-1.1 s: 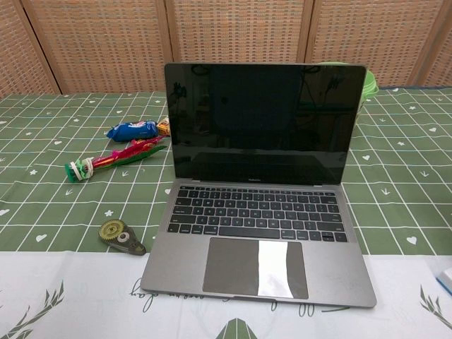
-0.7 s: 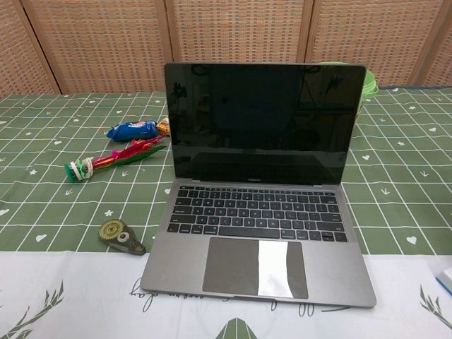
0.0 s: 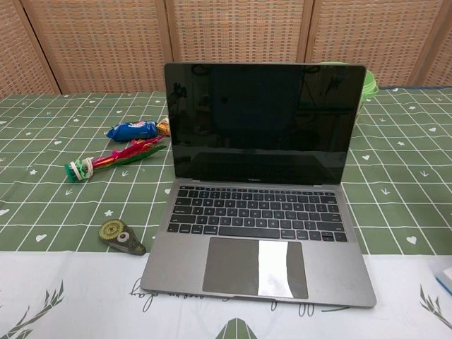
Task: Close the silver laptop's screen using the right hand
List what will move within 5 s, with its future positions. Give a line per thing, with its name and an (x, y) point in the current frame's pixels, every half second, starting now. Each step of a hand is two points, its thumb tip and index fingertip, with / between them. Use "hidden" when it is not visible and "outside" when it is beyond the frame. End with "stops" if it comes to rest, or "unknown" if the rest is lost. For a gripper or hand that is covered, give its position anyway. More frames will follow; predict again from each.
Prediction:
silver laptop: (259, 186) (259, 186) (259, 186) (259, 187) (258, 192) (259, 200) (259, 212) (255, 240) (255, 249) stops
black five-fingered robot hand: outside (424, 98)/(427, 55) (370, 105)/(375, 70) (345, 100)/(347, 73) (340, 87)/(337, 73) (341, 80)/(335, 81) (347, 81)/(334, 103) (338, 111)/(322, 138) (321, 160)/(303, 186) (311, 189)/(294, 212) (314, 196)/(293, 217)

